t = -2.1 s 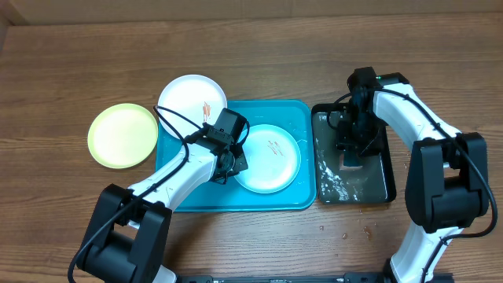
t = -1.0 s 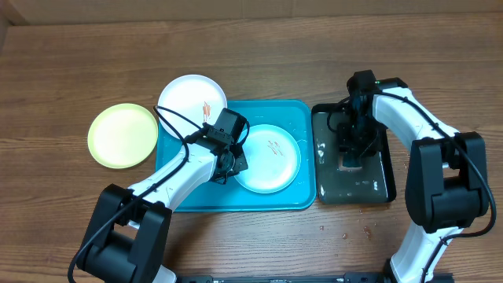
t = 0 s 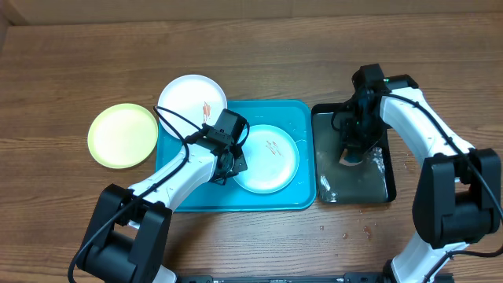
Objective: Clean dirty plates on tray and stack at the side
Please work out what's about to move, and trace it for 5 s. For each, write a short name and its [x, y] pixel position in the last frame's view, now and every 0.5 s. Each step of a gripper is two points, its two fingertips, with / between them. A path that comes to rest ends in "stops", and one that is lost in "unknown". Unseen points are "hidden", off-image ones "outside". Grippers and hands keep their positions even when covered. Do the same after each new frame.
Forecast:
robot's right gripper: [351, 151]/[352, 151] [353, 150]/[353, 150] [349, 154]/[351, 154] [342, 157]/[358, 158] [344, 140]/[374, 144] [346, 142]/[363, 144] [340, 159]/[356, 161] [341, 157]/[357, 159] [342, 159]/[356, 160] [341, 159]/[357, 161] [346, 159]/[352, 160]

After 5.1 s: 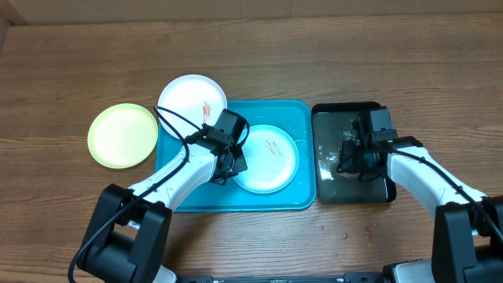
green and pink sponge: [349, 158] [350, 152] [346, 142] [341, 143] [341, 139] [332, 135] [295, 137] [282, 144] [278, 145] [266, 152] [264, 160]
robot's right gripper: [349, 160]/[350, 160] [354, 136]/[354, 136] [346, 142]/[346, 142] [342, 143]/[343, 143] [344, 144]/[344, 144] [328, 131]/[328, 131] [291, 141]/[292, 141] [285, 143]/[285, 143] [280, 144]/[280, 144] [263, 156]/[263, 156] [264, 164]/[264, 164]

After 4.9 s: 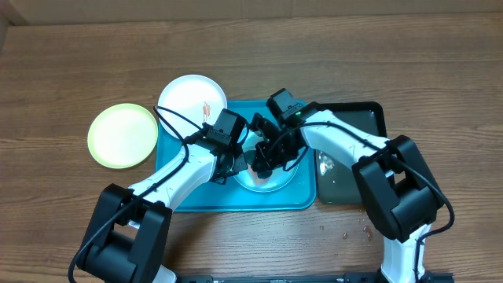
light blue plate: [265, 157] [266, 157] [266, 157] [266, 157] [266, 157] [266, 158] [270, 145] [290, 129] [314, 135] [324, 131] [336, 124]
green and pink sponge: [256, 167] [304, 145] [348, 146] [358, 151] stops
robot's left gripper: [230, 167]/[230, 167] [230, 167]/[231, 166] [230, 167]/[231, 166] [230, 167]/[232, 166] [226, 169]/[236, 166] [232, 167]/[232, 167] [229, 153]/[230, 153] [253, 130]/[253, 130] [277, 138]/[277, 138] [281, 123]/[281, 123] [302, 121]/[302, 121]
robot's right gripper: [258, 169]/[258, 169] [310, 141]/[310, 141] [351, 146]/[351, 146] [351, 151]/[363, 151] [362, 119]/[396, 126] [386, 117]/[422, 132] stops

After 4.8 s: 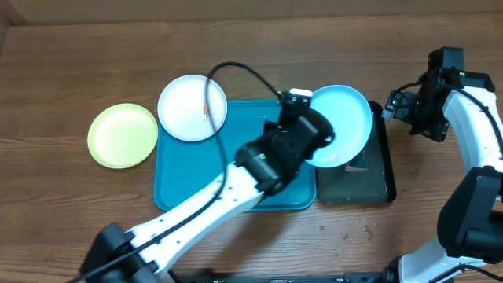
light blue plate: [335, 126] [339, 122] [342, 122] [336, 121] [296, 116] [240, 112] [144, 121] [126, 131] [120, 135] stops
robot's left gripper: [294, 121]/[294, 121] [311, 115]/[311, 115] [325, 116]/[325, 116] [325, 116]/[325, 116] [283, 116]/[283, 116] [198, 116]/[198, 116] [105, 144]/[105, 143] [87, 153]/[87, 153] [87, 158]/[92, 151] [110, 143]/[123, 130] [154, 115]/[172, 109]

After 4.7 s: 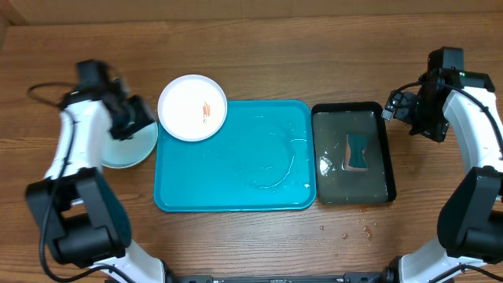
white plate: [193, 108] [193, 108] [193, 108] [202, 108] [220, 117] [240, 144] [250, 155] stops
robot's left gripper: [139, 127]/[156, 117] [152, 110]/[167, 106] [155, 108]/[166, 105] [165, 111]/[165, 111] [189, 127]/[189, 127] [212, 157]/[212, 157] [210, 162]/[216, 160] [202, 141]/[215, 140] [209, 154]/[219, 153] [211, 156]/[219, 155] [213, 157]/[218, 157]
robot's right gripper: [385, 117]/[421, 133] [385, 117]/[421, 133] [385, 117]/[421, 133] [385, 117]/[421, 133] [385, 117]/[421, 133] [385, 117]/[421, 133] [385, 117]/[421, 133] [385, 117]/[421, 133] [385, 117]/[421, 133] [385, 117]/[421, 133] [377, 114]/[411, 130]

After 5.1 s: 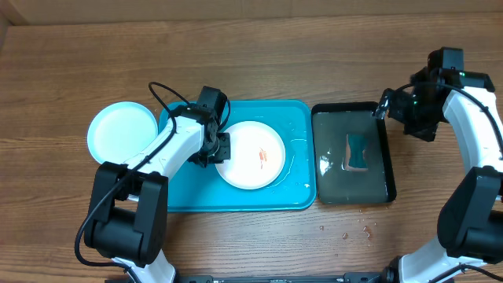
white plate: [250, 155] [250, 155] [250, 155] [250, 154] [251, 153] [252, 150] [254, 151] [256, 153] [260, 155] [263, 156] [264, 156]
green and pink sponge: [356, 152] [356, 152] [357, 153] [357, 153] [357, 151] [355, 150] [355, 151] [355, 152] [352, 144] [324, 138] [279, 146]
robot's left gripper: [213, 158]/[218, 158] [213, 158]/[218, 158] [213, 159]/[218, 159] [211, 158]/[220, 157] [216, 155]/[216, 155] [217, 155]/[217, 155] [217, 155]/[218, 155] [218, 158]/[218, 158] [228, 161]/[228, 161] stops
robot's right gripper: [373, 116]/[406, 132] [349, 142]/[377, 148] [347, 155]/[367, 156] [358, 155]/[358, 155] [355, 153]/[356, 153] [353, 151]/[353, 151] [351, 153]/[351, 153] [355, 151]/[355, 151] [355, 157]/[355, 157] [307, 134]/[308, 134] [278, 147]/[278, 146]

